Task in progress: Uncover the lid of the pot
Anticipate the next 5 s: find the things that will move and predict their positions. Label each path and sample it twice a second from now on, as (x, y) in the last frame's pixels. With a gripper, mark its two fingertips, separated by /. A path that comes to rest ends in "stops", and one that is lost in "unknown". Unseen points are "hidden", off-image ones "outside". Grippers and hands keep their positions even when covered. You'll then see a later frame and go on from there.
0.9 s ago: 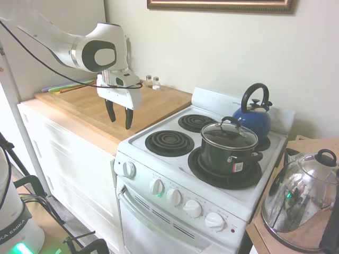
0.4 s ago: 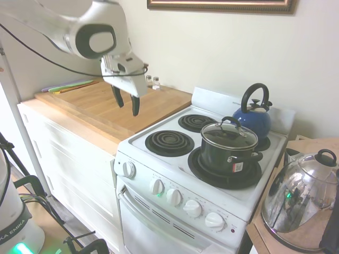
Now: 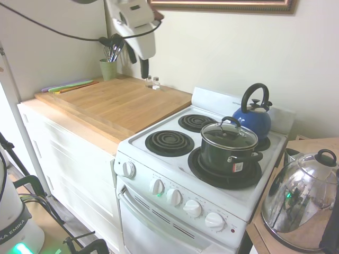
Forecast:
glass pot lid: (229, 134) (229, 134) (229, 134) (229, 134) (229, 134) (230, 134) (230, 134) (233, 121) (192, 78) (141, 55) (126, 61)
gripper: (146, 77)/(136, 64) (203, 92)/(199, 74) (219, 116)/(220, 100) (227, 126)/(228, 111) (228, 126)/(229, 116) (230, 124)/(230, 120) (230, 122)/(230, 122) (235, 110)/(235, 110) (198, 67)/(198, 67) (128, 43)/(128, 43) (118, 52)/(118, 52)

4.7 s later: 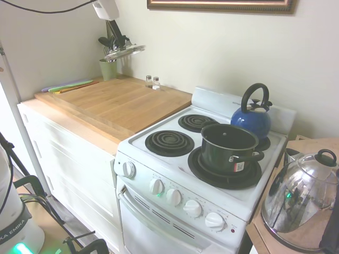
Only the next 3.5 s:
glass pot lid: (124, 51) (127, 66) (129, 82) (132, 91) (135, 95) (138, 98) stops
gripper: (123, 43)/(123, 43) (117, 58)/(117, 58) (128, 80)/(128, 80) (130, 83)/(130, 83) (134, 87)/(134, 87) (139, 91)/(139, 91) stops

